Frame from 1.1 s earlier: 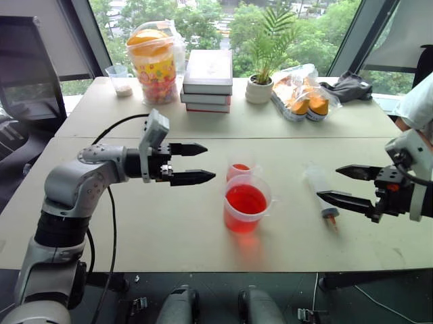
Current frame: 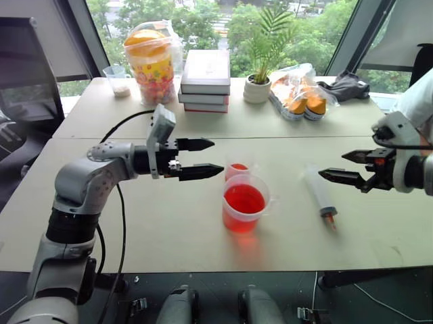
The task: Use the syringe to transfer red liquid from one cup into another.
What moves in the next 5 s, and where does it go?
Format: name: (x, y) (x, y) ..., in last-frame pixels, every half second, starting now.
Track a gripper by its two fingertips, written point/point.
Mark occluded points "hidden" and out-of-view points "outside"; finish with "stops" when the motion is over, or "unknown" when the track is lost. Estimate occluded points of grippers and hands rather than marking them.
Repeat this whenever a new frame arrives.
large clear plastic syringe: (321, 193) (321, 193) (321, 181) (305, 154) (267, 130) (253, 158) (248, 172) (249, 169) (248, 167) (252, 146) (264, 96)
left gripper: (215, 144)/(225, 169) (218, 146)/(227, 171) (215, 146)/(225, 172) (215, 137)/(224, 163) (224, 122)/(230, 148) (243, 130)/(246, 147) (257, 137)/(259, 144) (258, 132)/(259, 138) (256, 124)/(257, 130) (244, 118)/(245, 131) (220, 113)/(223, 139)
right gripper: (341, 156)/(318, 172) (327, 174)/(308, 182) (318, 170)/(305, 178) (304, 144)/(287, 151) (273, 122)/(249, 131) (259, 150)/(237, 160) (253, 163)/(233, 173) (253, 161)/(233, 171) (253, 161)/(234, 171) (257, 144)/(236, 154) (268, 97)/(245, 105)

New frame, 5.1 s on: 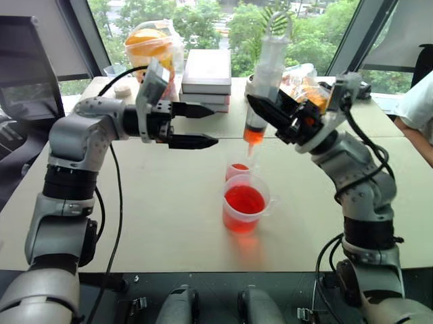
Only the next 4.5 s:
large clear plastic syringe: (266, 86) (258, 102) (249, 121) (245, 130) (242, 134) (241, 133) (258, 107) (299, 114) (321, 180) (314, 190)
left gripper: (215, 112)/(219, 140) (229, 105)/(233, 125) (247, 93)/(250, 102) (254, 90)/(256, 95) (250, 97)/(252, 102) (239, 97)/(245, 109) (218, 105)/(227, 129) (208, 133)/(215, 159) (210, 143)/(218, 170) (211, 144)/(219, 172)
right gripper: (271, 88)/(246, 95) (262, 101)/(241, 108) (253, 119)/(234, 127) (249, 126)/(230, 135) (246, 127)/(228, 135) (246, 124)/(227, 133) (264, 98)/(244, 105) (303, 103)/(284, 108) (323, 163)/(304, 173) (328, 162)/(300, 173)

